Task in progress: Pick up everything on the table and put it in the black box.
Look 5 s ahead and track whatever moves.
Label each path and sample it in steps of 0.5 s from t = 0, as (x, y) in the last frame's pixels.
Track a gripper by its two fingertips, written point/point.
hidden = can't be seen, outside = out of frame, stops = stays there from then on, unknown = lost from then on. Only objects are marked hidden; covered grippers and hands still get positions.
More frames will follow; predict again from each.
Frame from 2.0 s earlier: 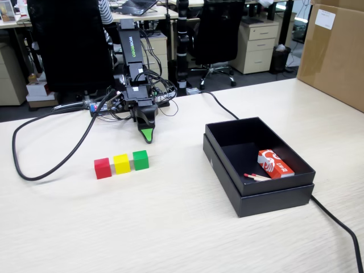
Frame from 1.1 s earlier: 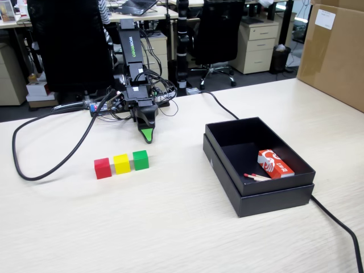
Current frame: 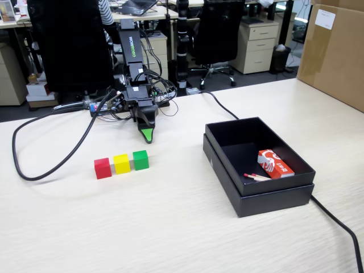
black robot gripper: (152, 127)/(149, 142) (152, 127)/(149, 142) (152, 127)/(149, 142) (152, 127)/(149, 142) (152, 127)/(149, 142) (152, 127)/(149, 142) (152, 127)/(149, 142) (153, 127)/(149, 142) (153, 127)/(150, 142) (139, 131)/(137, 139) (120, 136)/(120, 135)

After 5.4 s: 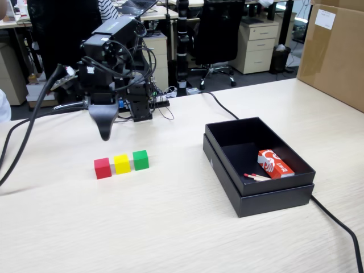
red cube: (103, 168) (103, 168) (103, 168) (119, 147) (158, 115) (235, 108) (234, 141) (235, 155) stops
black robot gripper: (106, 139)/(107, 131) (97, 163)/(101, 151) (96, 178)/(100, 164) (115, 158)/(115, 148) (158, 122)/(152, 119) (242, 112)/(226, 115) (242, 144)/(227, 142) (249, 135)/(229, 136) (207, 115)/(189, 121) (147, 128)/(140, 126) (124, 152)/(123, 142)

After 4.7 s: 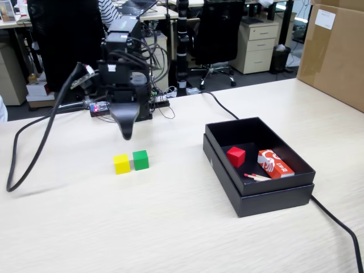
yellow cube: (122, 164) (122, 164) (122, 164) (122, 164) (136, 146) (172, 120) (239, 119) (238, 137) (238, 144) stops
black robot gripper: (127, 139)/(125, 131) (122, 160)/(121, 149) (123, 170)/(122, 156) (123, 176)/(122, 162) (137, 157)/(133, 147) (175, 128)/(165, 124) (248, 125)/(233, 123) (247, 141)/(231, 137) (247, 135)/(226, 135) (194, 107)/(177, 112) (155, 142)/(148, 135)

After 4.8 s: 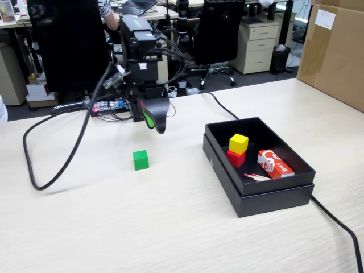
green cube: (141, 160) (141, 160) (141, 160) (171, 132) (235, 110) (253, 129) (253, 148) (253, 151) stops
black robot gripper: (161, 133)/(152, 127) (146, 157)/(142, 147) (139, 172)/(138, 160) (172, 142)/(165, 136) (243, 115)/(227, 117) (260, 131)/(243, 131) (253, 148)/(233, 142) (249, 109)/(224, 117) (192, 89)/(176, 100) (163, 107)/(156, 113) (148, 127)/(146, 130)

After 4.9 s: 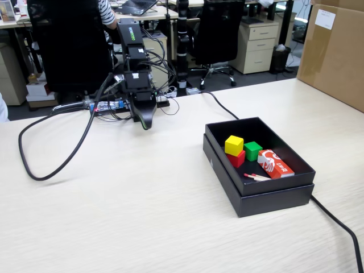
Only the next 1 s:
black robot gripper: (148, 127)/(146, 129) (150, 128)/(147, 134) (153, 128)/(149, 139)

